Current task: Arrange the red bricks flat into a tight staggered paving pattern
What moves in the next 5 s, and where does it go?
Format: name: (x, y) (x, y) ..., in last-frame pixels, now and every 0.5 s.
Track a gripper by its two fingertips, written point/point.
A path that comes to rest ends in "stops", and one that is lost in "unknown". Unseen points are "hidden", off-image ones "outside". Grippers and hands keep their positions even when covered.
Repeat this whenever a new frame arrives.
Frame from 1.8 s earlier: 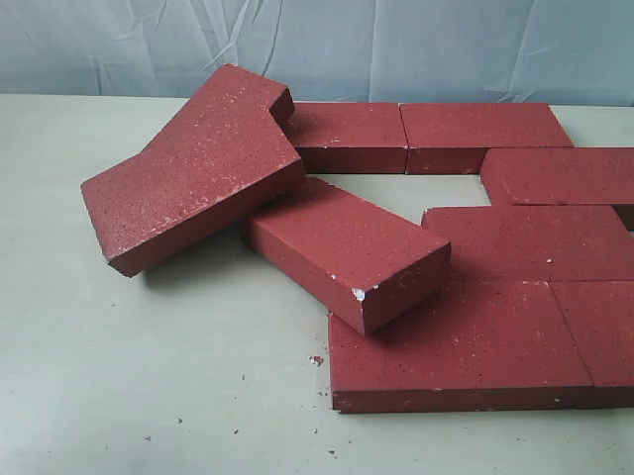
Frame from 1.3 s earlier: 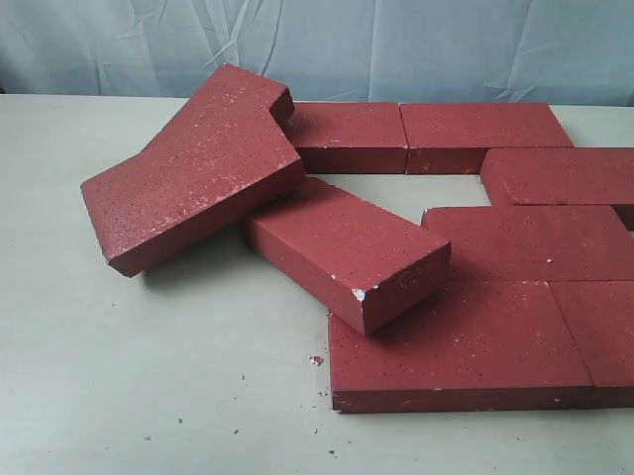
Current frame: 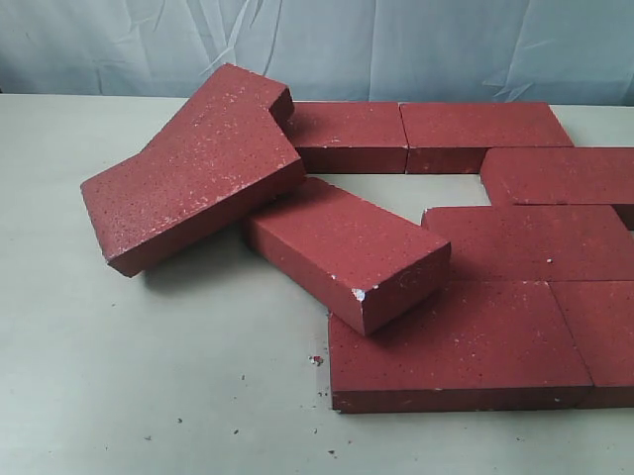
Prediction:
red brick with chipped corner: (346, 251) (346, 251) (346, 251) (333, 235) (324, 224) (316, 214) (304, 212) (304, 212) (304, 212) (304, 212) (307, 199)
white-speckled red brick: (193, 189) (193, 189) (193, 189) (191, 188) (190, 187) (184, 186) (178, 183) stops
plain red brick: (210, 135) (210, 135) (210, 135) (210, 135) (210, 135) (202, 134) (189, 133) stops
robot's left gripper: outside (44, 123)/(44, 123) (150, 178)/(150, 178) (175, 201)/(175, 201) (206, 236)/(206, 237) (249, 226)/(249, 226) (246, 188)/(247, 188) (242, 226)/(242, 227) (238, 257)/(238, 257) stops
robot's right gripper: outside (496, 188)/(496, 188) (435, 281)/(435, 281) (415, 246)/(415, 246) (409, 211)/(409, 211) (410, 228)/(410, 228) (408, 184)/(408, 184) (351, 230)/(351, 230) (297, 261)/(297, 261) (305, 254)/(305, 254) (349, 243)/(349, 243)

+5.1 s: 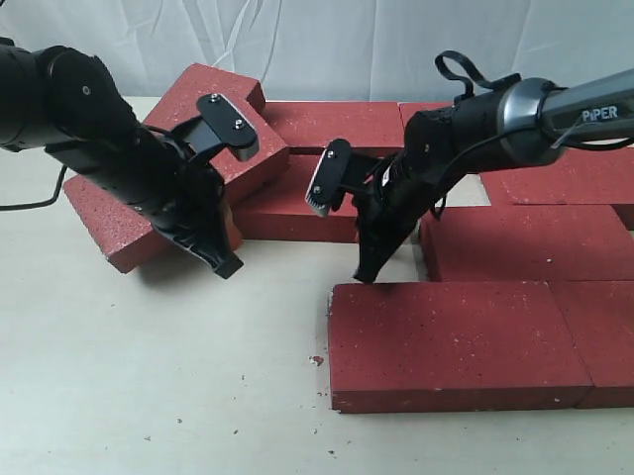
white-speckled red brick: (178, 183) (178, 183) (178, 183) (168, 181) (137, 171) (137, 171) (137, 171) (133, 165) stops
plain red brick: (189, 133) (189, 133) (189, 133) (189, 131) (184, 121) (184, 121) (184, 121) (182, 117) stops
robot's left gripper: (241, 247)/(241, 247) (247, 185)/(247, 185) (277, 186)/(277, 186) (260, 159)/(260, 159) (220, 157)/(221, 157) (202, 146)/(202, 146) (195, 205)/(195, 206) (148, 206)/(148, 206) (184, 205)/(184, 205) (196, 215)/(196, 215) (214, 218)/(214, 219)
robot's right gripper: (361, 242)/(361, 242) (371, 220)/(371, 220) (366, 213)/(366, 213) (364, 211)/(364, 211) (364, 211)/(364, 211) (364, 211)/(364, 211) (363, 211)/(363, 211) (367, 212)/(367, 212) (448, 170)/(448, 170) (375, 214)/(375, 214) (373, 231)/(373, 231)

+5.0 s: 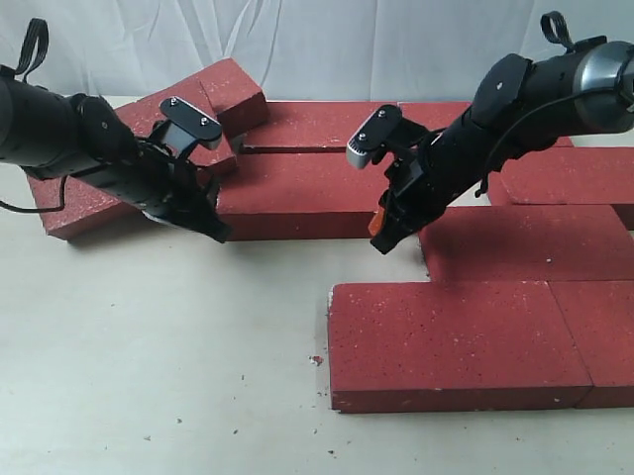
red brick with chipped corner: (311, 194) (323, 193) (325, 193) (326, 192) (328, 191) (331, 187) stops
robot's left gripper: (214, 218)/(214, 219) (230, 217)/(230, 217) (231, 207)/(232, 207) (234, 201)/(234, 201) (238, 202)/(238, 202) (249, 196)/(249, 196) (248, 196)/(248, 197) (242, 205)/(243, 206) (241, 205)/(241, 206) (242, 203)/(243, 203) (245, 196)/(245, 196)
robot's right gripper: (373, 231)/(373, 231) (378, 225)/(378, 225) (382, 200)/(382, 200) (432, 174)/(432, 174) (419, 186)/(419, 186) (424, 183)/(424, 183) (424, 167)/(424, 167) (380, 238)/(380, 238) (380, 212)/(380, 212) (385, 193)/(385, 193) (433, 173)/(433, 173)

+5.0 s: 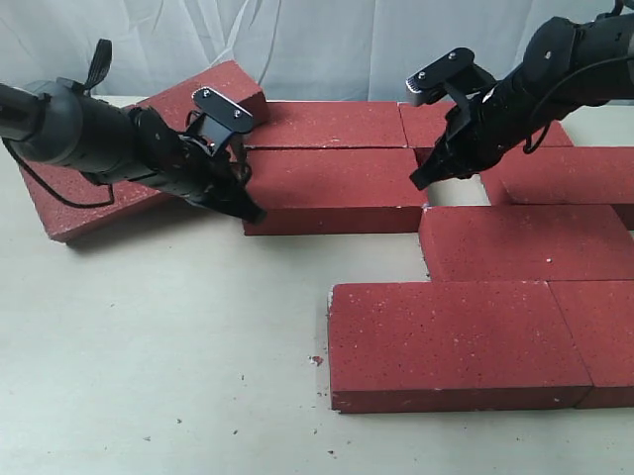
red brick with chipped corner: (334, 190) (353, 191) (353, 191) (365, 189) (378, 188) (392, 189) (397, 189) (406, 189) (413, 189) stops
white-speckled red brick: (132, 164) (133, 182) (135, 185) stops
robot's left gripper: (245, 196)/(245, 196) (263, 192)/(263, 192) (259, 184)/(259, 185) (274, 187)/(274, 187) (294, 183)/(294, 183) (291, 192)/(292, 192) (306, 201)/(306, 201) (323, 200)/(323, 200) (328, 201)/(328, 202) (284, 175)/(284, 175) (150, 98)/(154, 102)
robot's right gripper: (433, 173)/(433, 173) (427, 167)/(427, 167) (421, 169)/(421, 169) (427, 164)/(427, 164) stops

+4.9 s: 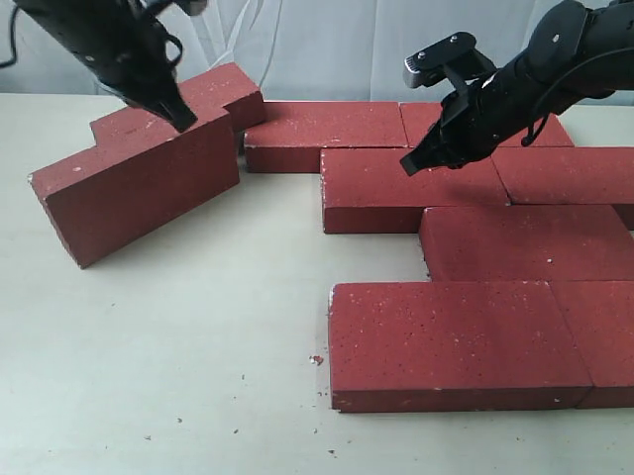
white-speckled red brick: (136, 187) (136, 187) (136, 187) (126, 177) (128, 118) (153, 161) (172, 199) (176, 238) (188, 278) stops
plain red brick: (178, 118) (178, 118) (178, 118) (173, 116) hidden hidden (161, 116) stops
robot's left gripper: (181, 112)/(181, 112) (97, 87)/(159, 140) (123, 120)/(176, 168) (143, 140)/(177, 165) (151, 82)/(180, 120) (184, 163)/(203, 210) (199, 175)/(214, 224) (176, 162)/(204, 251) (153, 194)/(157, 200) outside (16, 245)/(17, 245)
robot's right gripper: (424, 162)/(424, 162) (423, 162)/(423, 162) (422, 162)/(422, 162) (422, 162)/(422, 162) (422, 160)/(422, 160) (422, 160)/(422, 160) (413, 160)/(413, 160) (412, 159)/(412, 159) (399, 164)/(399, 164) (339, 200)/(339, 200) (328, 201)/(328, 201)

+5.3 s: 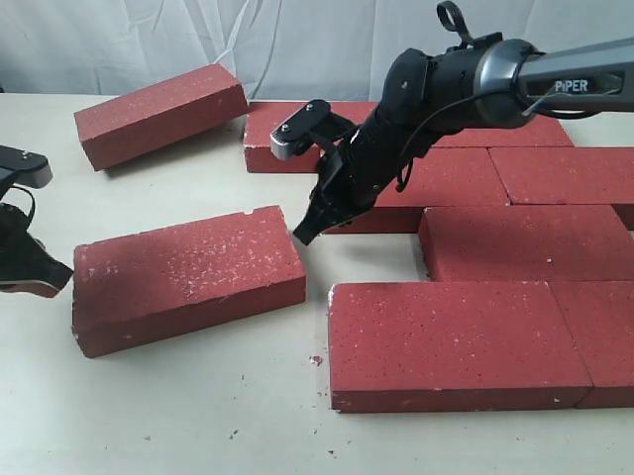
white-speckled red brick: (188, 278) (188, 278) (190, 278) (189, 277) (195, 281) (196, 282) (204, 281) (206, 280) (209, 278) (212, 278) (216, 274)
robot's left gripper: (57, 290)/(58, 290) (63, 287)/(64, 287) (76, 289)/(76, 289) (82, 274)/(82, 274) (81, 272)/(82, 272) (84, 279)/(84, 279) (97, 270)/(97, 270) (108, 248)/(109, 248) (78, 247)/(78, 247) (112, 264)/(112, 264) (119, 257)/(120, 257)
robot's right gripper: (310, 229)/(310, 229) (306, 241)/(306, 241) (295, 250)/(295, 250) (303, 262)/(303, 262) (333, 272)/(333, 272) (332, 255)/(332, 255) (349, 248)/(349, 248) (287, 258)/(287, 258) (267, 343)/(267, 343) (270, 332)/(270, 332) (270, 312)/(270, 312)

